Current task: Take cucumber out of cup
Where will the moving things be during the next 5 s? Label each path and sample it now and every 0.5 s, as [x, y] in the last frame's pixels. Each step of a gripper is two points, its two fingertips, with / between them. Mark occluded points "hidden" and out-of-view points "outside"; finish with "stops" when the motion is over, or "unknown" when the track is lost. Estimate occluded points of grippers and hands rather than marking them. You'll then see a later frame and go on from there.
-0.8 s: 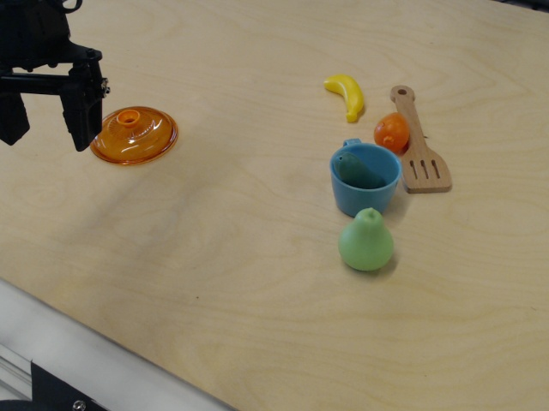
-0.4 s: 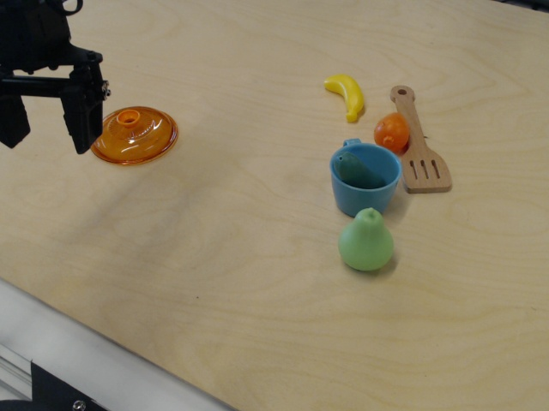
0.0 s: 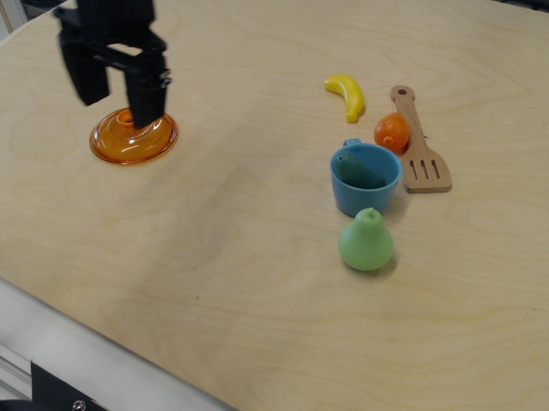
green toy cucumber: [359, 175] [359, 175] [359, 175] [360, 174] [361, 173] [340, 157] [305, 131] [270, 105] [244, 125] [254, 165] [261, 177]
black robot gripper: [95, 102]/[148, 124] [216, 94]/[256, 127] [277, 125]/[314, 161] [327, 151]/[360, 189] [334, 164]/[358, 190] [314, 151]/[333, 172] [274, 122]/[293, 141] [235, 92]/[252, 110] [212, 112]/[217, 128] [225, 151]/[223, 167] [221, 152]/[217, 176]

